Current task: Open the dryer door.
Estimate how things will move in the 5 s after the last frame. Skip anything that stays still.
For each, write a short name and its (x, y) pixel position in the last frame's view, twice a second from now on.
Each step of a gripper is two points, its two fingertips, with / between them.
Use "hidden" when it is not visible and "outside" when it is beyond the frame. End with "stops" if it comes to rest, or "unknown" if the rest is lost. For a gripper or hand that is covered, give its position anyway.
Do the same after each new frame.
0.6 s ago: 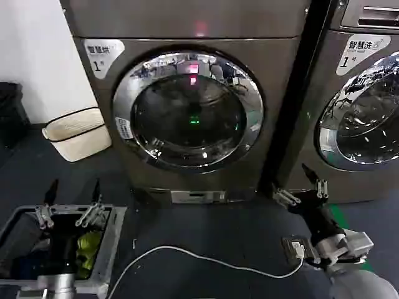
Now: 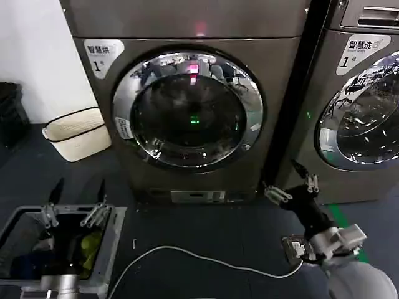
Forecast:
round chrome-rimmed glass dryer door: (188, 112) (188, 112) (188, 112) (188, 112) (188, 112) (188, 112) (188, 112) (186, 114) (184, 121) (185, 133) (197, 150)
left gripper: (63, 178)/(104, 179) (58, 177)/(101, 178) (53, 176)/(98, 178) (48, 176)/(94, 177) (45, 177)/(91, 177) (43, 178)/(89, 178) (41, 180)/(88, 180) (41, 181)/(88, 181) (40, 179)/(84, 179) (35, 171)/(77, 173) (65, 158)/(101, 165)
right gripper: (260, 174)/(291, 159) (223, 164)/(251, 150) (186, 154)/(211, 140) (154, 150)/(177, 134) (135, 146)/(158, 130) (126, 142)/(148, 125) (118, 141)/(139, 123) (112, 146)/(130, 128) (113, 169)/(128, 144) (128, 201)/(133, 164) (165, 236)/(157, 191)

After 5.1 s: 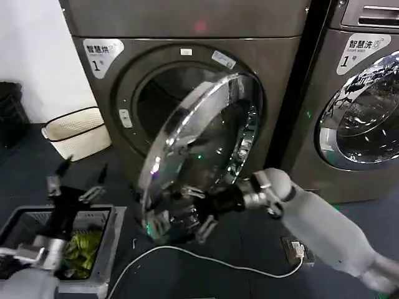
round chrome-rimmed glass dryer door: (199, 154) (212, 161) (224, 169) (257, 166) (296, 162) (335, 157) (336, 155) (337, 153) stops
left gripper: (72, 155)/(107, 163) (126, 153)/(154, 172) (179, 151)/(201, 181) (220, 147)/(244, 180) (257, 144)/(285, 178) (295, 140)/(326, 175) (256, 162)/(273, 192) (216, 183)/(220, 209) (177, 204)/(167, 226) (145, 205)/(137, 220) (113, 206)/(107, 213)
right gripper: (173, 243)/(163, 196) (254, 226)/(259, 186) (334, 208)/(355, 176) outside outside outside outside outside outside outside outside

